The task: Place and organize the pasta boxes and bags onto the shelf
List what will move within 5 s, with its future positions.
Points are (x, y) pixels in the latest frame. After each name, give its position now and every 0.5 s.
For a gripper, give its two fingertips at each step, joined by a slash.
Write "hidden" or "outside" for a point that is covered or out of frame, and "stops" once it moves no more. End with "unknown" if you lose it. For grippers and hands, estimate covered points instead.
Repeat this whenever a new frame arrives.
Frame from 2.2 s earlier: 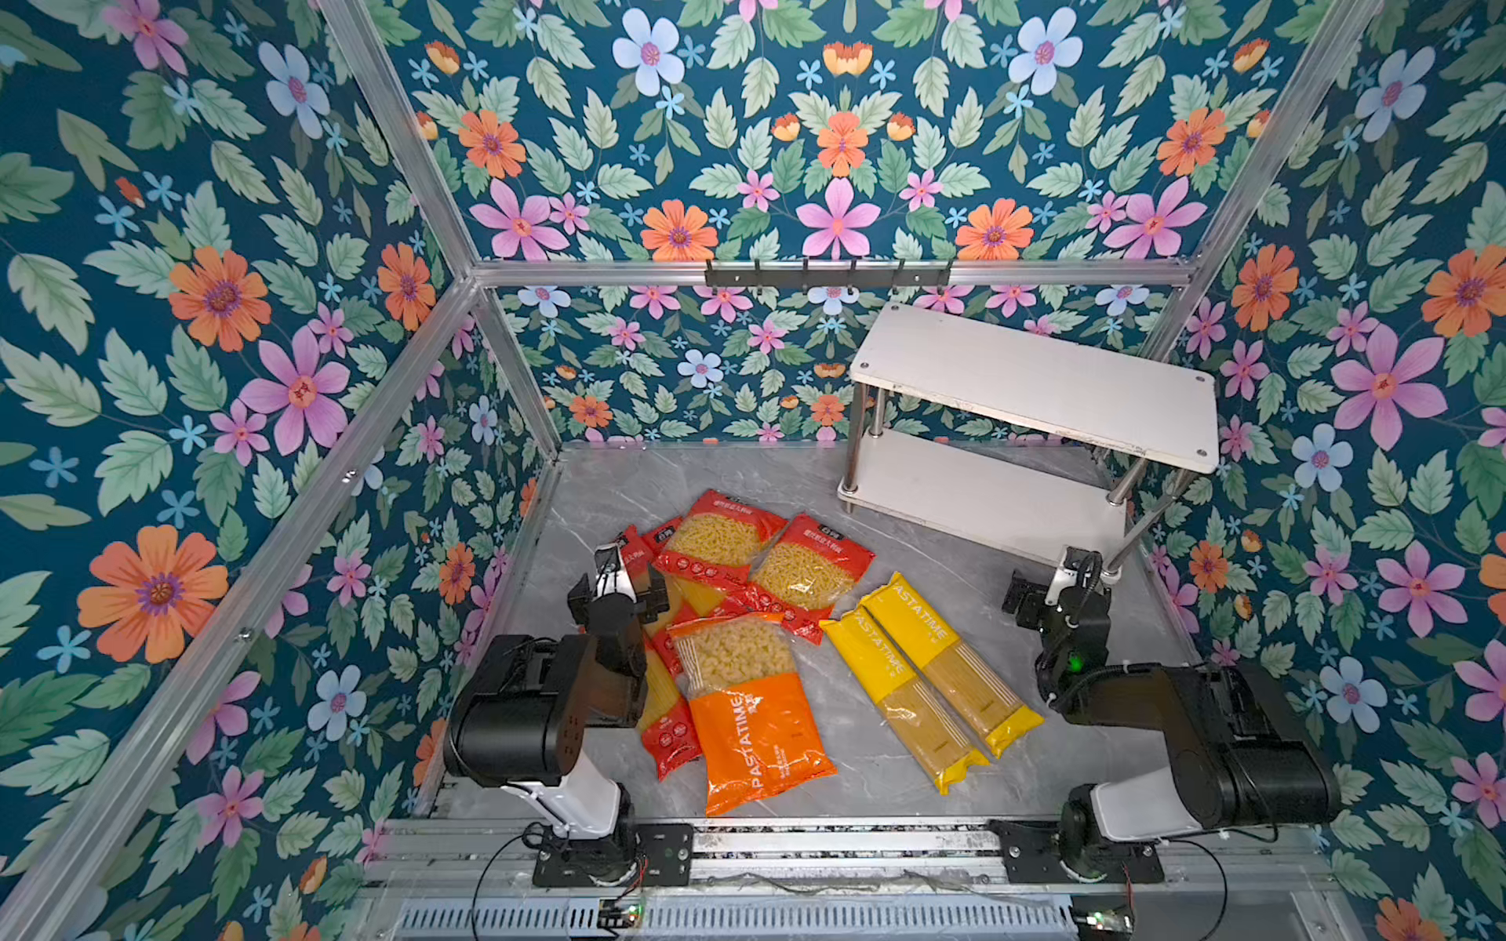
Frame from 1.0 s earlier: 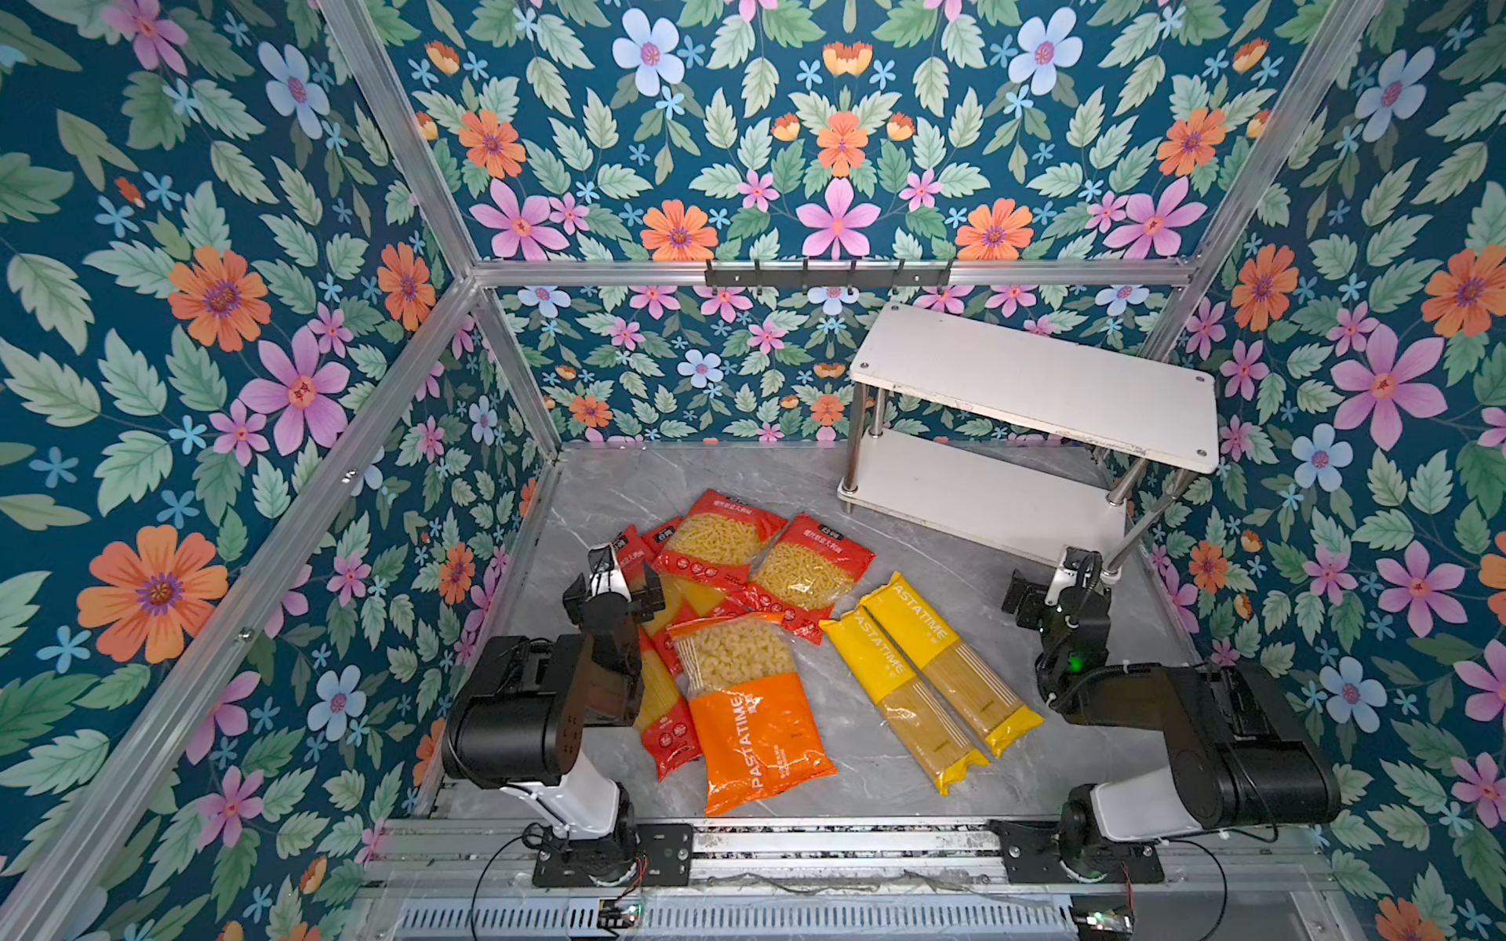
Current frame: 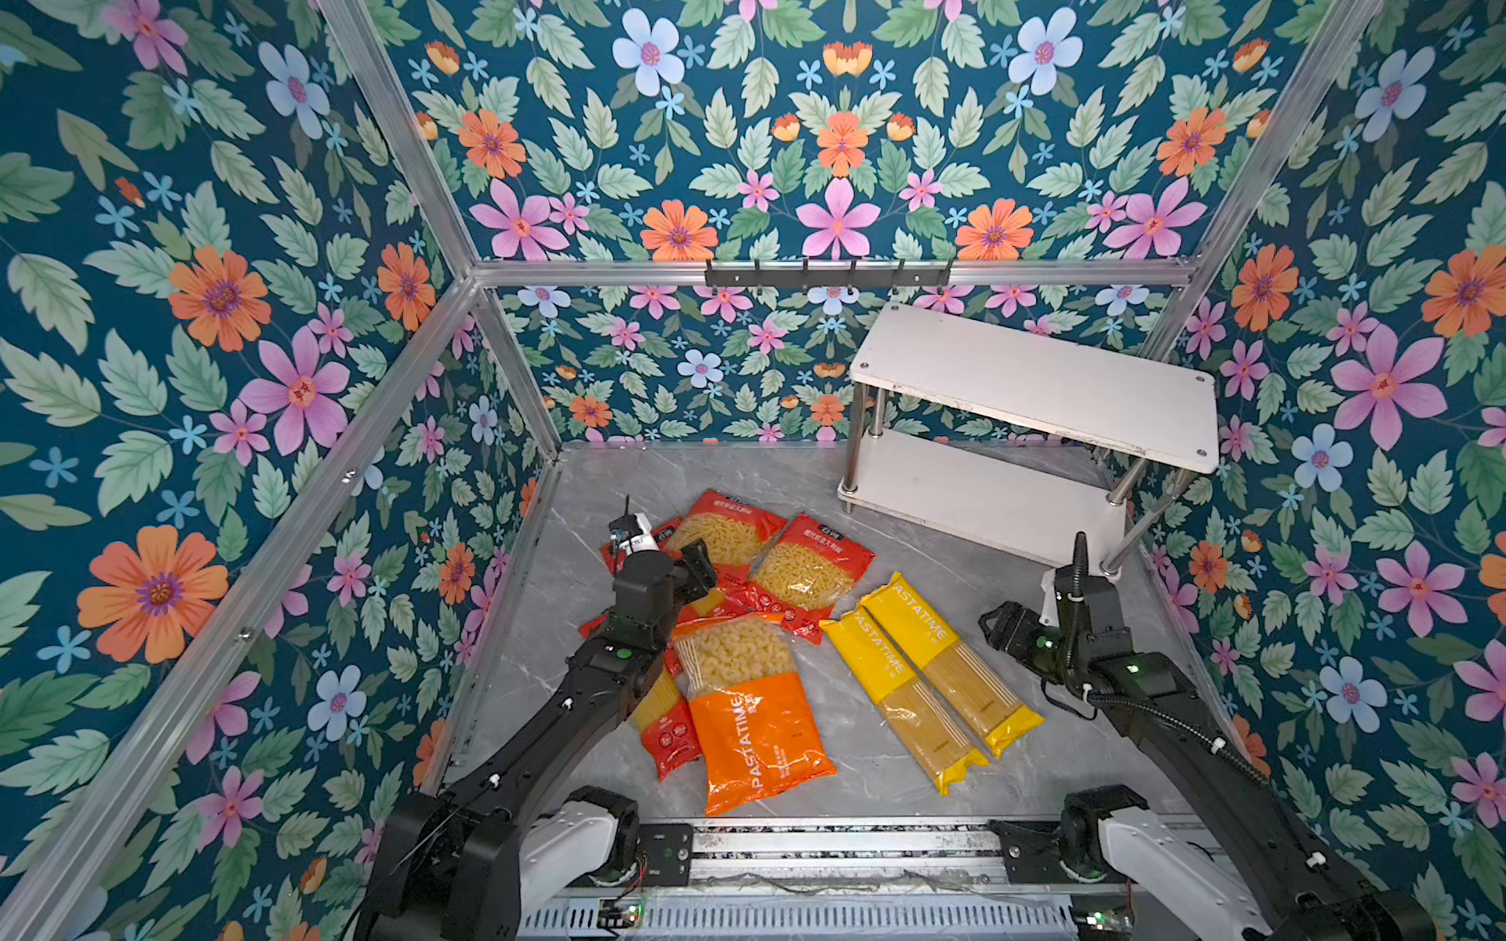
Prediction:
yellow spaghetti bag: (946, 661) (946, 661) (946, 661) (940, 664) (931, 666) (922, 666) (921, 666) (914, 665) (905, 650) (890, 622) (869, 589)
robot's left gripper: (669, 561)/(705, 545) (793, 600)/(835, 597) (834, 624)/(868, 620) (872, 641)/(899, 637) (855, 627)/(875, 622) (869, 640)/(889, 637) (884, 646)/(893, 645) (877, 648)/(880, 647) (849, 622)/(860, 617) (855, 598)/(877, 588) (872, 571)/(874, 570)
robot's right gripper: (981, 621)/(1016, 643) (977, 656)/(1013, 680) (1002, 635)/(1038, 659) (979, 673)/(1014, 696) (926, 707)/(962, 724) (951, 674)/(970, 692) (933, 680)/(953, 699) (915, 686)/(926, 698) (910, 679)/(913, 683) (896, 637)/(898, 639) (881, 634)/(888, 640)

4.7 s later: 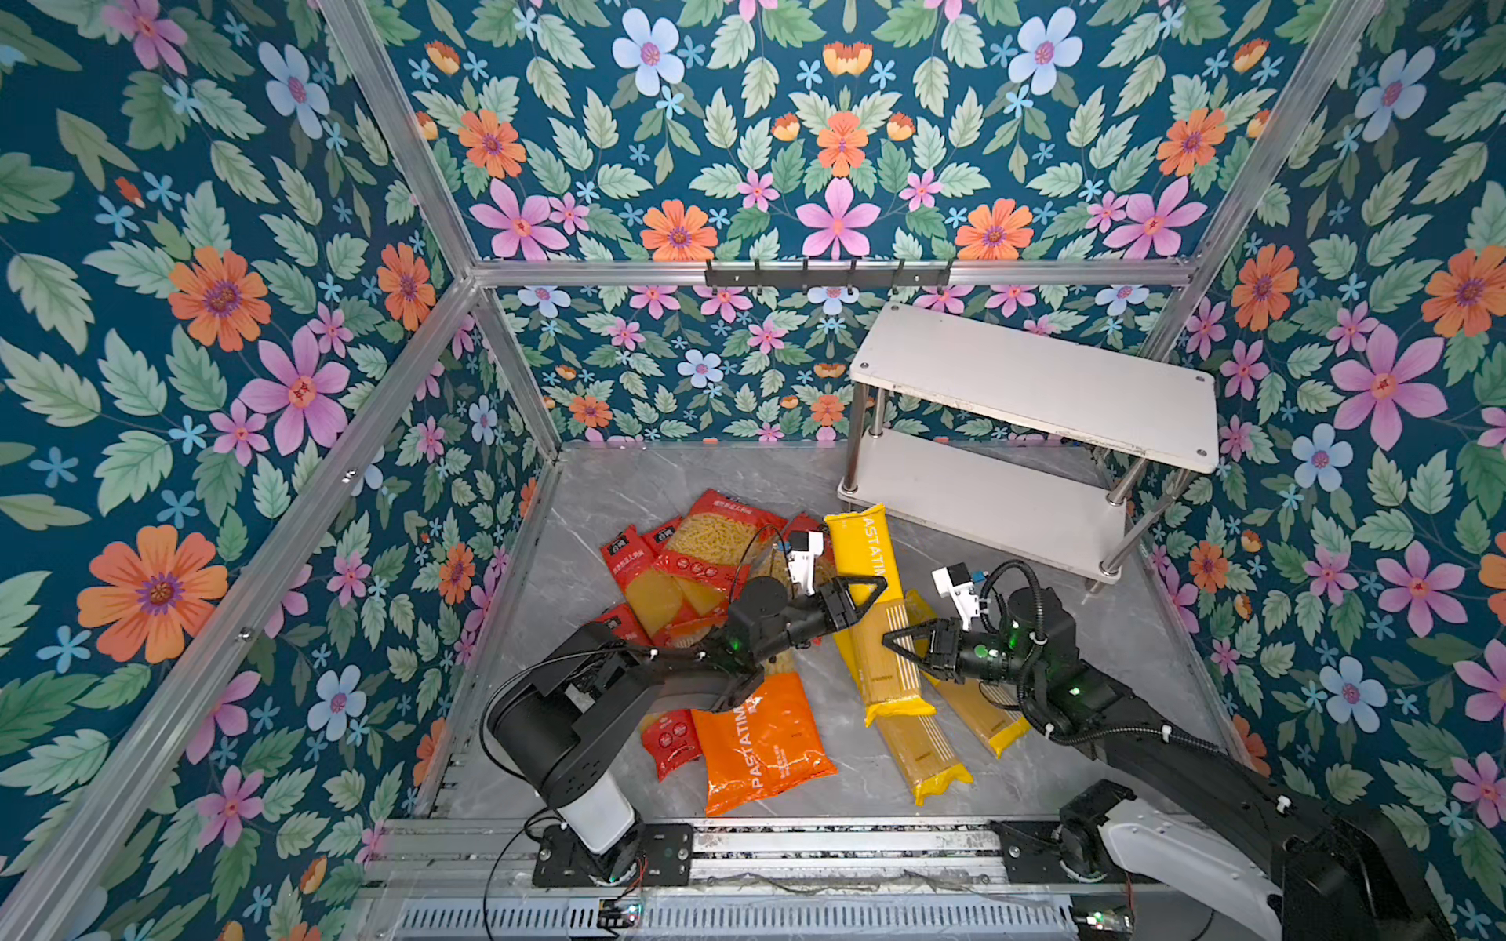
yellow spaghetti bag: (878, 612) (862, 570) (866, 546) (882, 476) (913, 359) (914, 348) stops
robot's left gripper: (870, 587)/(882, 582) (862, 546)/(865, 543) (871, 529)/(874, 526) (840, 500)/(848, 490) (792, 540)/(807, 528) (794, 560)/(810, 549) (798, 562)/(814, 551) (808, 567)/(824, 556) (814, 569)/(831, 559) (810, 570)/(834, 562) (840, 644)/(870, 637)
robot's right gripper: (883, 639)/(884, 641) (881, 641)/(891, 651) (876, 620)/(879, 622) (881, 561)/(883, 563) (903, 396)/(905, 402) (903, 391)/(905, 399) (890, 367)/(897, 392) (892, 387)/(897, 404) (897, 384)/(899, 390) (916, 406)/(928, 432) (927, 625)/(951, 645)

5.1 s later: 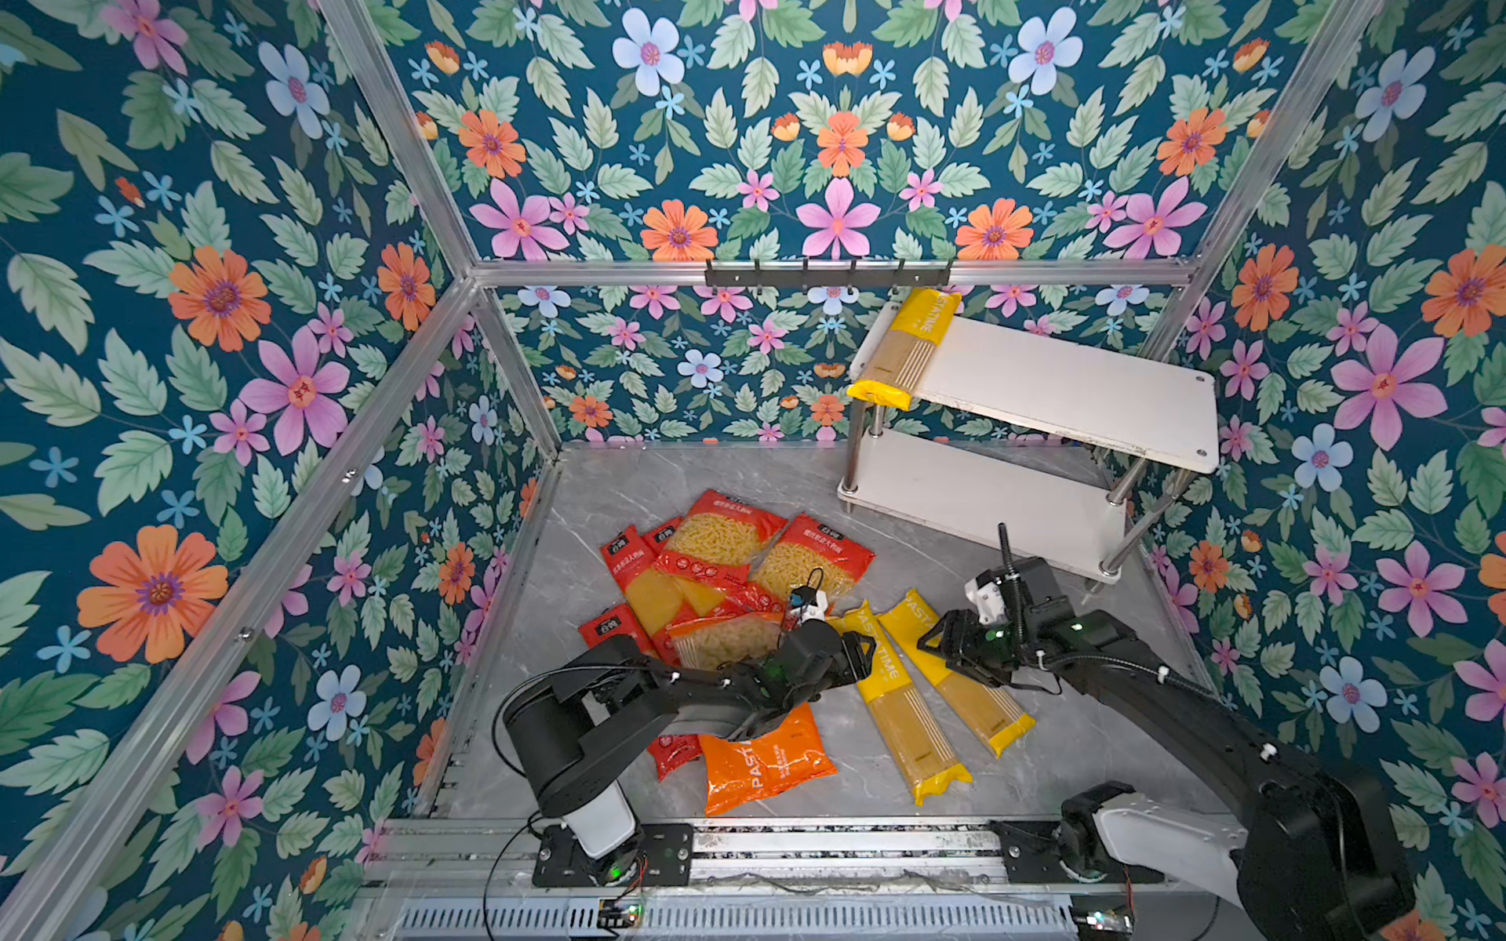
yellow spaghetti bag: (897, 701) (897, 701) (882, 695) (877, 688) (885, 634) (882, 610) (874, 598) (877, 561) (877, 550) (909, 506) (958, 411)
robot's left gripper: (842, 651)/(871, 643) (850, 652)/(874, 643) (839, 664)/(860, 655) (835, 647)/(852, 640) (828, 595)/(852, 587) (870, 562)/(884, 565) (878, 555)/(881, 556) (872, 519)/(877, 518) (870, 514)/(876, 512) (840, 503)/(854, 498) (808, 560)/(822, 551)
robot's right gripper: (918, 645)/(945, 663) (902, 685)/(926, 699) (881, 689)/(895, 699) (880, 684)/(881, 685) (890, 626)/(890, 627) (884, 600)/(885, 600) (891, 615)/(900, 615) (888, 637)/(904, 636) (887, 627)/(890, 627) (914, 574)/(916, 575) (959, 486)/(959, 487)

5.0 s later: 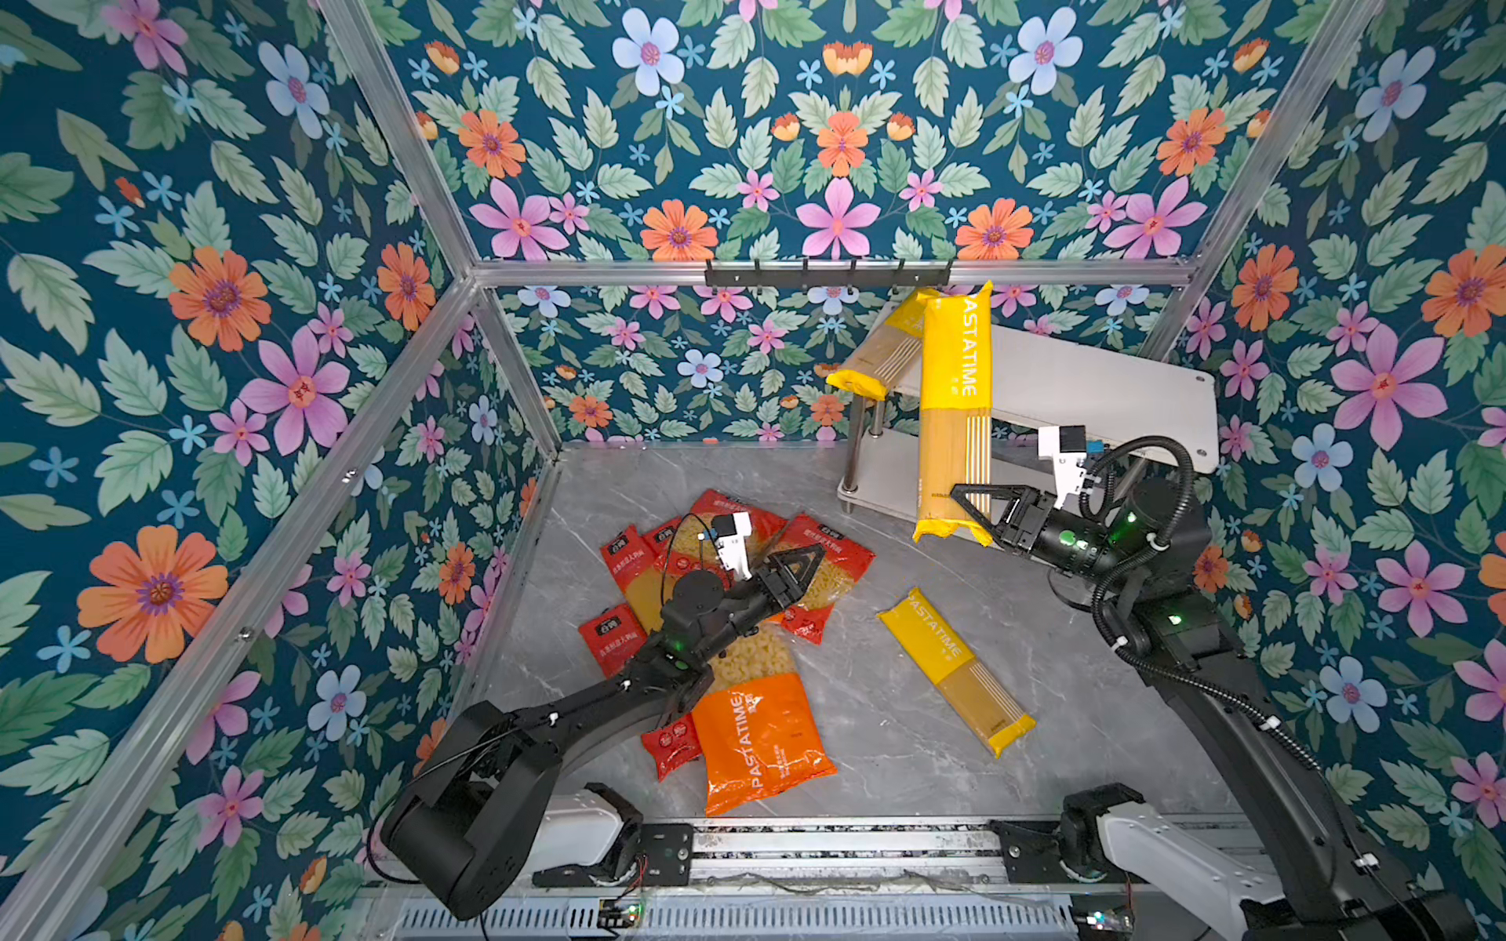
yellow spaghetti bag: (955, 414) (997, 372) (998, 362) (960, 353) stops
yellow spaghetti bag: (958, 670) (958, 670) (958, 670) (958, 670) (958, 670) (958, 670) (958, 670) (958, 670) (956, 670) (929, 675) (925, 674)
robot's left gripper: (808, 559)/(823, 550) (800, 443)/(826, 433) (816, 372)/(841, 355) (855, 365)/(871, 352) (854, 370)/(872, 356) (855, 371)/(875, 357) (826, 412)/(853, 398) (839, 555)/(876, 552) (851, 628)/(888, 629) (856, 631)/(891, 631) (884, 660)/(907, 661)
robot's right gripper: (955, 488)/(956, 490) (993, 421)/(993, 426) (984, 390)/(984, 397) (954, 380)/(954, 386) (968, 381)/(969, 411) (965, 392)/(966, 406) (977, 445)/(985, 474) (956, 612)/(985, 630) (969, 676)/(1010, 695) (921, 689)/(955, 709) (947, 671)/(966, 686)

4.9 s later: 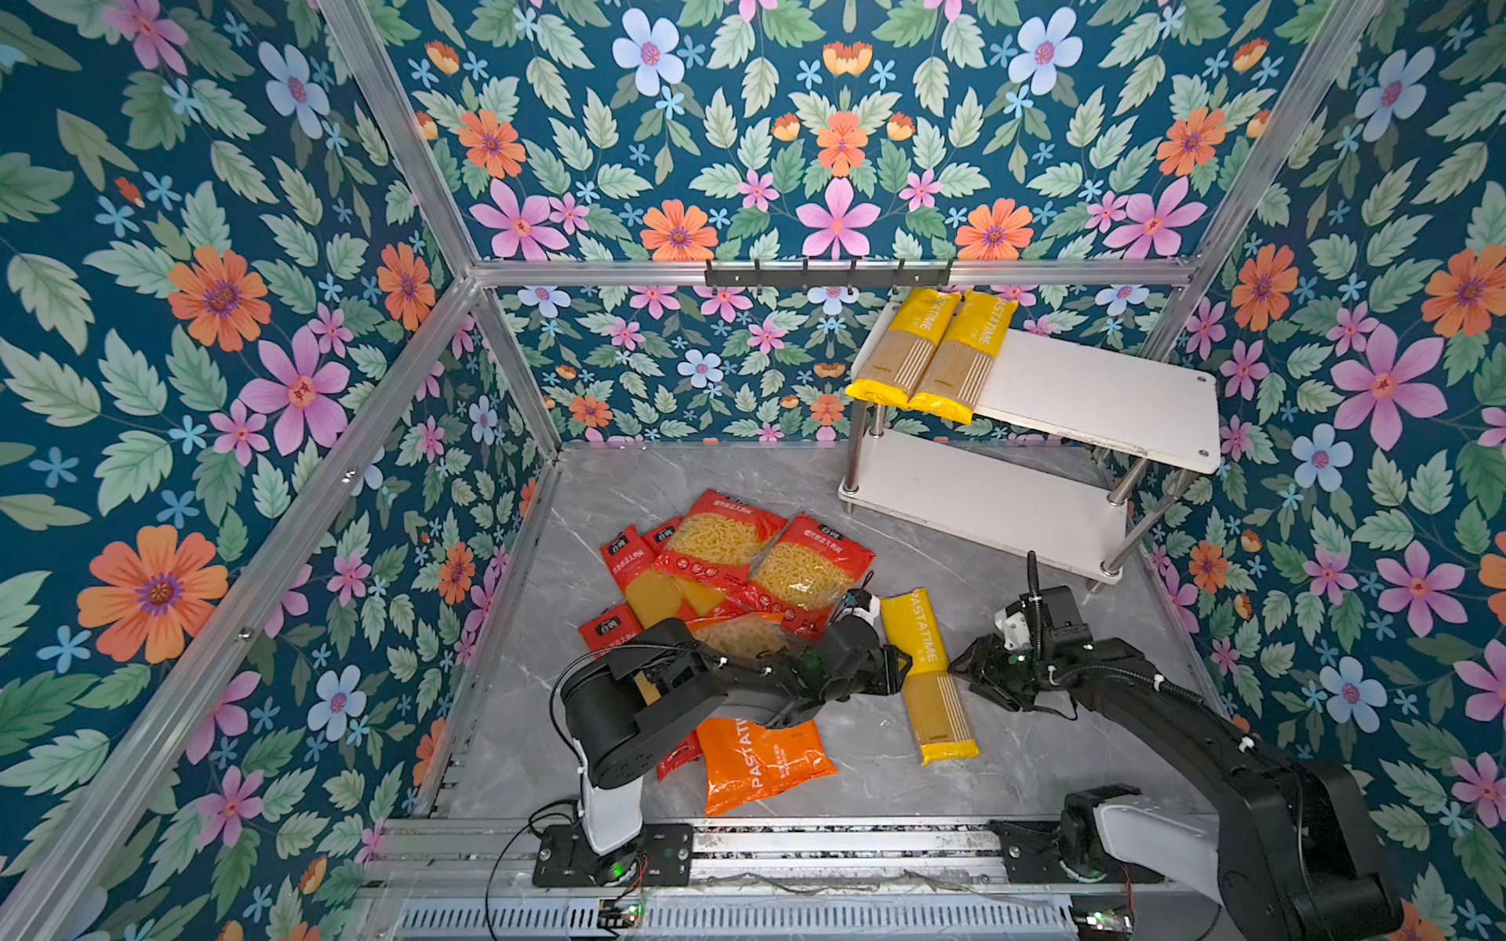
yellow spaghetti bag: (927, 675) (914, 670) (913, 661) (901, 634) (878, 619) (873, 612) (866, 576) (868, 566) (871, 542) (919, 443) (1040, 378)
robot's left gripper: (883, 660)/(908, 661) (879, 661)/(896, 660) (861, 634)/(878, 632) (844, 624)/(870, 619) (861, 594)/(878, 590) (877, 578)/(881, 576) (866, 545)/(868, 543) (866, 531)/(869, 529) (859, 522)/(864, 516) (803, 502)/(813, 501) (857, 548)/(883, 552)
robot's right gripper: (948, 671)/(968, 687) (925, 673)/(937, 683) (924, 662)/(925, 663) (916, 641)/(917, 642) (889, 623)/(890, 623) (888, 624)/(888, 625) (901, 641)/(910, 650) (872, 632)/(879, 637) (876, 621)/(878, 622) (908, 522)/(910, 523) (1049, 412)/(1050, 419)

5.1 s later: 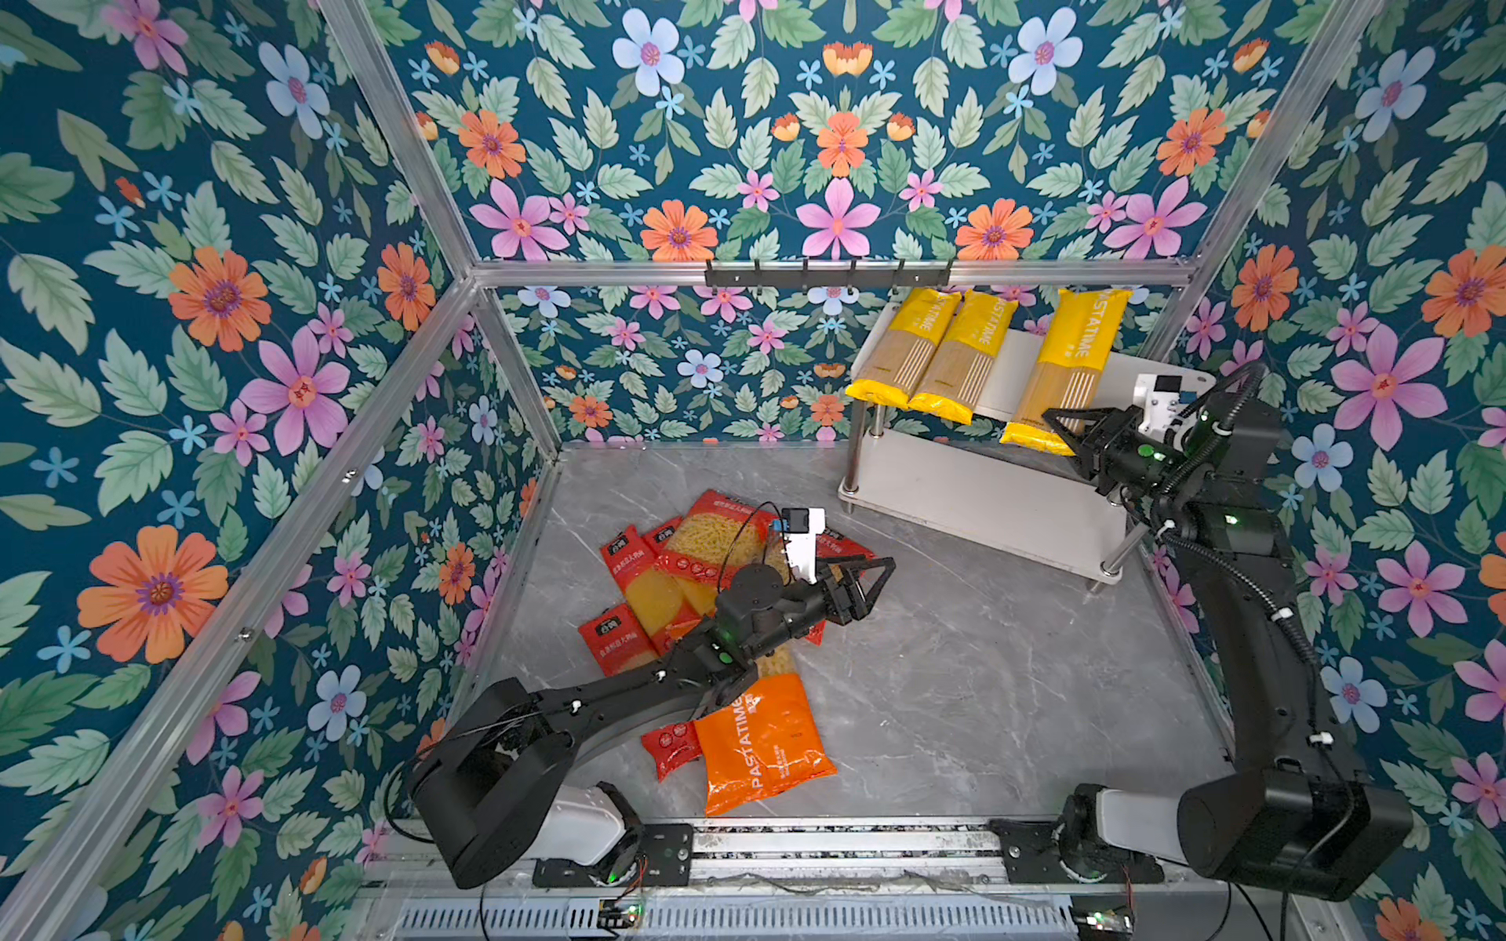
yellow spaghetti bag: (1066, 369) (1038, 372) (1031, 376) stops
orange pasta bag: (751, 710) (751, 710) (751, 710) (751, 710) (751, 710) (751, 710) (751, 710) (751, 710) (751, 710) (773, 719) (798, 724)
robot's left gripper: (865, 558)/(892, 563) (868, 566)/(896, 571) (870, 568)/(897, 573) (870, 570)/(898, 575) (870, 570)/(898, 575) (857, 565)/(889, 573) (737, 586)/(779, 585) (661, 647)/(705, 627) (656, 640)/(699, 618) (689, 674)/(728, 652) (777, 638)/(815, 625)
robot's right gripper: (1049, 411)/(1049, 419) (1027, 397)/(1027, 406) (1027, 394)/(1026, 416) (1024, 410)/(1024, 419) (1009, 405)/(1010, 424) (1017, 433)/(1019, 466) (879, 593)/(901, 611) (801, 652)/(830, 662) (777, 663)/(805, 671) (786, 635)/(815, 642) (807, 610)/(835, 620)

